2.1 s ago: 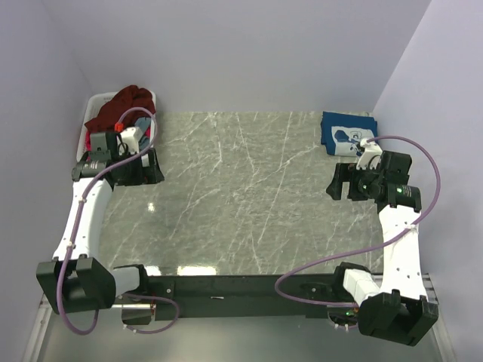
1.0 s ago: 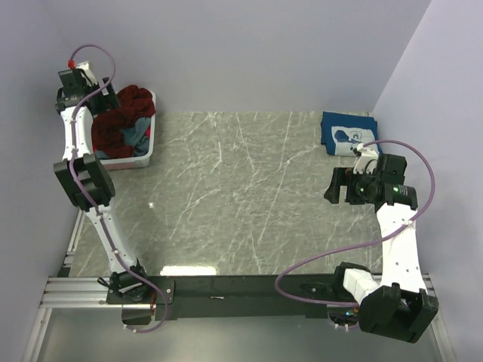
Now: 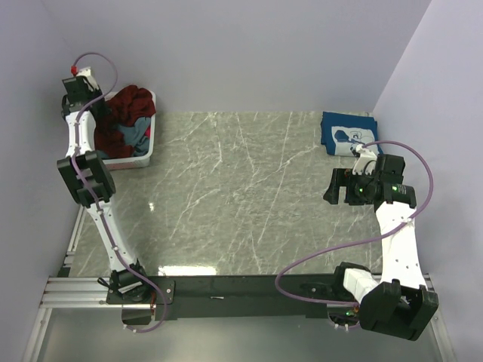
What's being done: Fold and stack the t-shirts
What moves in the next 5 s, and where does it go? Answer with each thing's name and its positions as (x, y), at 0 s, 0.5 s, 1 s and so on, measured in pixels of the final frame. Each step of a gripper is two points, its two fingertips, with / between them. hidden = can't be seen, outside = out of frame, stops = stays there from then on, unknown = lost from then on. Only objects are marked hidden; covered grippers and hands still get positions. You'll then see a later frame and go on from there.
dark red t-shirt: (119, 119) (119, 102) (131, 83) (186, 103) (214, 188) (209, 193) stops
robot's left gripper: (107, 108)/(107, 108) (80, 60)/(80, 60) (113, 19)/(113, 19) (148, 7)/(148, 7) (136, 118)/(153, 113) (149, 189)/(166, 195) (140, 209)/(159, 218) (146, 211)/(158, 216) (151, 208)/(151, 208) (147, 213)/(147, 213) (148, 215)/(148, 215)
robot's right gripper: (324, 196)/(347, 196) (324, 196)/(347, 195) (324, 195)/(347, 194) (324, 195)/(348, 193) (322, 196)/(345, 194) (284, 192)/(301, 184) (251, 186)/(266, 177) (252, 189)/(253, 189) (286, 174)/(290, 172) (226, 203)/(234, 187) (228, 191)/(228, 191)

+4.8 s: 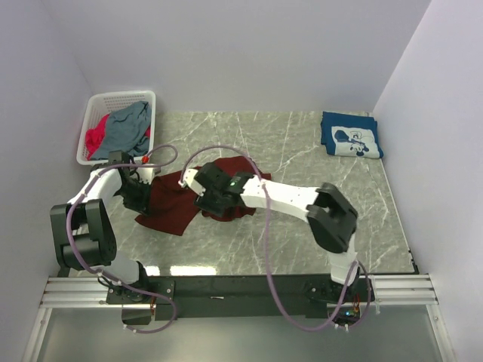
dark red t-shirt: (206, 194) (212, 191) (230, 169) (266, 110) (283, 75) (272, 131) (261, 186) (258, 200) (258, 200) (244, 196) (244, 196)
robot's left gripper: (149, 215)/(149, 215) (146, 209)/(146, 209) (140, 177)/(140, 177) (149, 51)/(149, 51) (132, 35)/(132, 35) (160, 181)/(160, 181) (155, 204)/(155, 206) (148, 191)/(155, 201) (162, 207)/(167, 212) (163, 165)/(168, 168) (185, 192)/(190, 196)
robot's right gripper: (216, 209)/(223, 191) (247, 160)/(247, 160) (297, 145)/(297, 145) (366, 62)/(366, 62) (390, 61)/(390, 61) (301, 211)/(301, 211) (274, 258)/(274, 257) (276, 212)/(279, 206) (284, 195)/(286, 193) (293, 181)/(296, 179) (303, 178)/(306, 176)

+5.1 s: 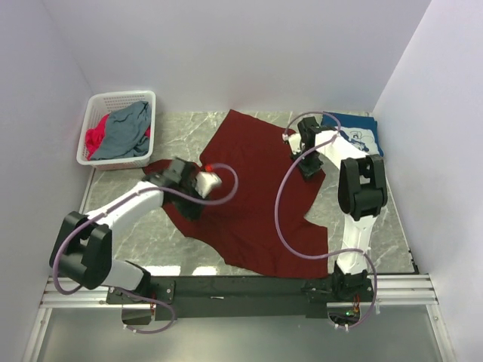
dark red t-shirt: (244, 196) (245, 197) (233, 205) (233, 205) (233, 205) (234, 205) (239, 205) (242, 203) stops
robot's left gripper: (193, 212)/(198, 218) (184, 220)/(189, 225) (160, 189)/(166, 193) (169, 189)/(176, 195) (169, 205)/(178, 212) (170, 205)/(178, 212) (167, 216)/(171, 220) (160, 198)/(167, 204) (202, 216)/(205, 229) (216, 257)/(212, 273) (220, 280)/(213, 292)
robot's right gripper: (306, 181)/(308, 179) (312, 192)/(314, 190) (286, 232)/(289, 228) (313, 199)/(318, 197) (311, 208)/(316, 207) (314, 209)/(314, 209) (343, 213)/(343, 213) (348, 228)/(349, 228) (333, 184)/(338, 182) (321, 191)/(325, 190) (320, 191)/(324, 190)

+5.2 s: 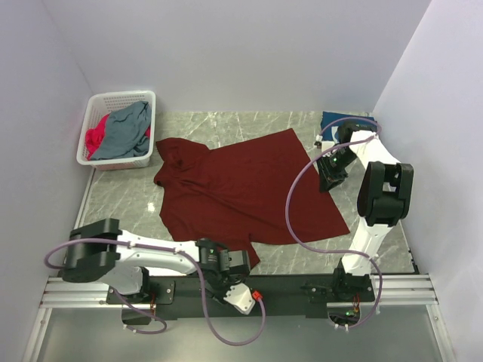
dark red t-shirt: (242, 202) (241, 209) (237, 214) (243, 217) (245, 220) (238, 224) stops
robot's left gripper: (219, 281)/(212, 292) (213, 302)/(213, 302) (207, 298)/(189, 315) (192, 209)/(196, 214) (185, 200)/(190, 203) (166, 195)/(176, 200) (174, 131)/(188, 136) (171, 136)/(186, 139) (171, 145)/(186, 148) (169, 148)/(184, 151) (173, 134)/(188, 137)
robot's right gripper: (320, 192)/(324, 191) (319, 193)/(323, 192) (317, 192)/(321, 191) (317, 195)/(319, 194) (335, 213)/(337, 212) (318, 225)/(321, 222) (315, 153)/(320, 151) (307, 156)/(318, 154) (306, 159)/(315, 157) (308, 155)/(310, 155) (309, 155)/(309, 155)

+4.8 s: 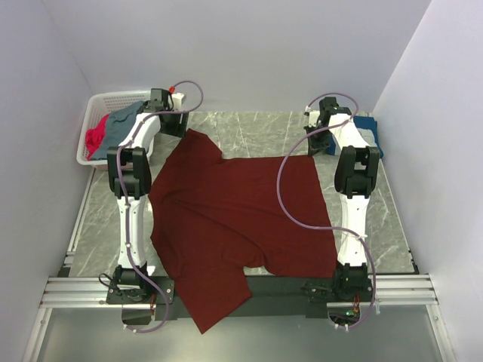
dark red t-shirt: (237, 223) (237, 223) (237, 223) (238, 224) (239, 227) (240, 230) stops
robot's left gripper: (171, 132)/(186, 135) (180, 131)/(192, 133) (193, 129)/(193, 129) (185, 108)/(185, 108) (178, 135)/(178, 135) (184, 172)/(184, 172) (181, 200)/(181, 200) (183, 206)/(183, 206) (181, 209)/(181, 209) (182, 201)/(190, 211) (198, 190)/(209, 199)
robot's right gripper: (309, 155)/(309, 155) (309, 155)/(309, 155) (309, 154)/(309, 154) (315, 141)/(315, 141) (320, 142)/(320, 142) (320, 157)/(320, 157) (321, 172)/(321, 172) (323, 178)/(323, 178) (324, 183)/(324, 183) (321, 176)/(328, 173) (317, 174)/(321, 173)

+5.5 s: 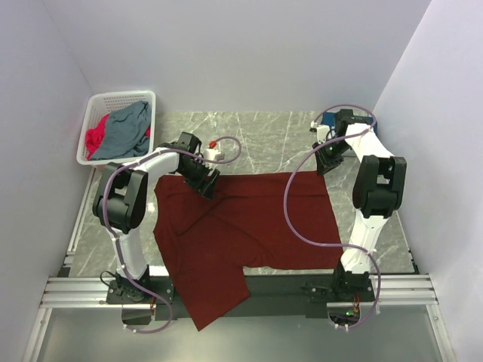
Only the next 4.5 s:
dark red t-shirt: (240, 234) (240, 234) (240, 234) (240, 234) (240, 222) (240, 209) stops
robot's left gripper: (202, 191)/(212, 199) (227, 214)/(231, 223) (184, 182)/(194, 188) (172, 184)/(180, 186) (172, 171)/(179, 172) (168, 154)/(186, 160) (172, 213)/(178, 229) (188, 255)/(185, 275) (193, 264)/(188, 286) (191, 271)/(185, 292)
robot's right gripper: (318, 175)/(321, 173) (319, 174)/(321, 173) (315, 170)/(317, 169) (313, 173)/(313, 173) (319, 162)/(319, 162) (309, 150)/(321, 141) (319, 207)/(327, 197) (329, 243)/(334, 235) (331, 244)/(334, 237) (333, 241)/(335, 237)

